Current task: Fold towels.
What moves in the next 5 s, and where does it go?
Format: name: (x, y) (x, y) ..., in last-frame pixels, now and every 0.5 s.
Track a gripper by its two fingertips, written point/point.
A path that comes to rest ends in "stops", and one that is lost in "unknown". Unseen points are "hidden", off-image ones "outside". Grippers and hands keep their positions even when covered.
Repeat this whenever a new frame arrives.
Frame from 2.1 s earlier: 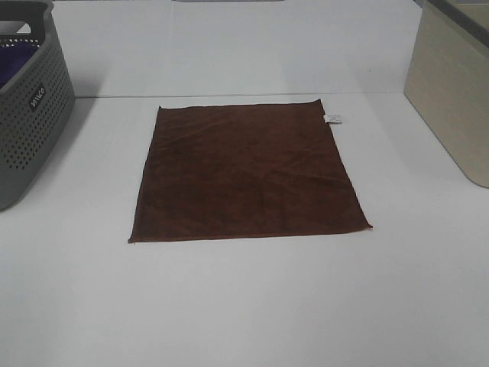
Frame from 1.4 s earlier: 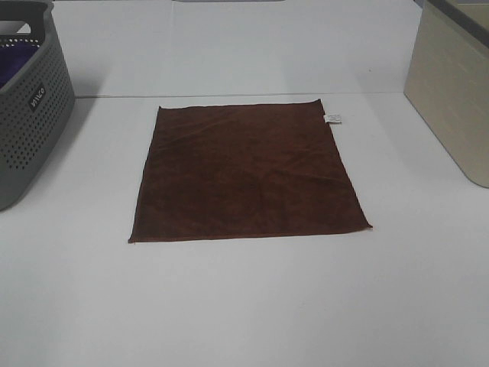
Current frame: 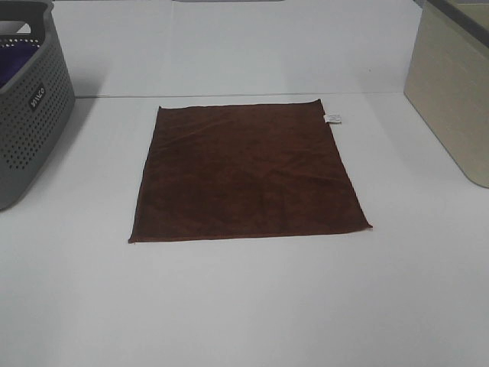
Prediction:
left gripper: outside outside outside outside outside outside outside (78, 192)/(28, 220) (117, 195)/(74, 222) (149, 189)/(116, 217) (190, 190)/(160, 213)
right gripper: outside outside outside outside outside outside outside (384, 170)/(429, 186) (361, 171)/(402, 193) (348, 172)/(385, 195) (327, 184)/(358, 203)

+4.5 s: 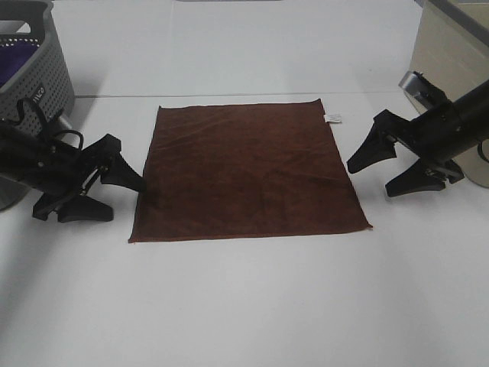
brown towel: (246, 172) (250, 173) (249, 175) (243, 201) (239, 225) (236, 203) (233, 181) (231, 170) stops
left gripper: (145, 189)/(112, 218) (190, 188)/(158, 212) (180, 215)/(175, 218) (158, 253)/(153, 256) (143, 282)/(138, 285) (148, 228)/(143, 230) (153, 173)/(147, 175) (160, 142)/(141, 147) (169, 141)/(125, 151) (165, 159)/(122, 171) (171, 161)/(141, 173)
right gripper: (349, 171)/(387, 194) (327, 182)/(360, 203) (325, 200)/(331, 201) (339, 235)/(345, 236) (348, 261)/(353, 262) (334, 215)/(339, 216) (320, 168)/(325, 170) (310, 139)/(324, 146) (308, 130)/(340, 148) (325, 135)/(363, 152) (326, 135)/(363, 152)

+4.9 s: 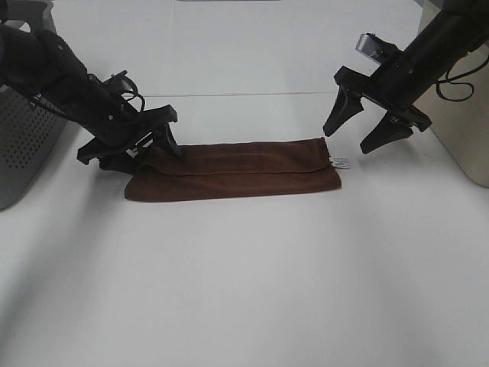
brown towel: (233, 171) (221, 173) (200, 167) (223, 167) (232, 166) (232, 166) (233, 166) (235, 167) (236, 167) (241, 167) (242, 167)
left gripper: (180, 157)/(141, 172) (147, 173)/(140, 176) (152, 136)/(148, 137) (235, 141)/(230, 142) (277, 115)/(248, 142) (217, 90)/(185, 111) (204, 96)/(172, 115) (195, 104)/(162, 120) (181, 100)/(146, 114) (155, 65)/(115, 74) (126, 44)/(80, 51)
right gripper: (325, 135)/(363, 152) (326, 135)/(363, 151) (326, 135)/(363, 151) (326, 135)/(363, 152) (325, 137)/(362, 154) (255, 105)/(285, 134) (251, 115)/(278, 141) (251, 127)/(276, 151) (257, 128)/(283, 149) (280, 97)/(313, 113) (314, 90)/(359, 94)

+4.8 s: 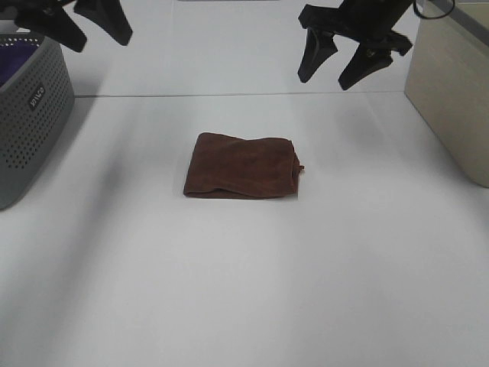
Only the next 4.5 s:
right gripper: (302, 82)/(343, 89) (331, 103)/(382, 102) (451, 236)/(487, 241) outside outside outside outside outside outside outside

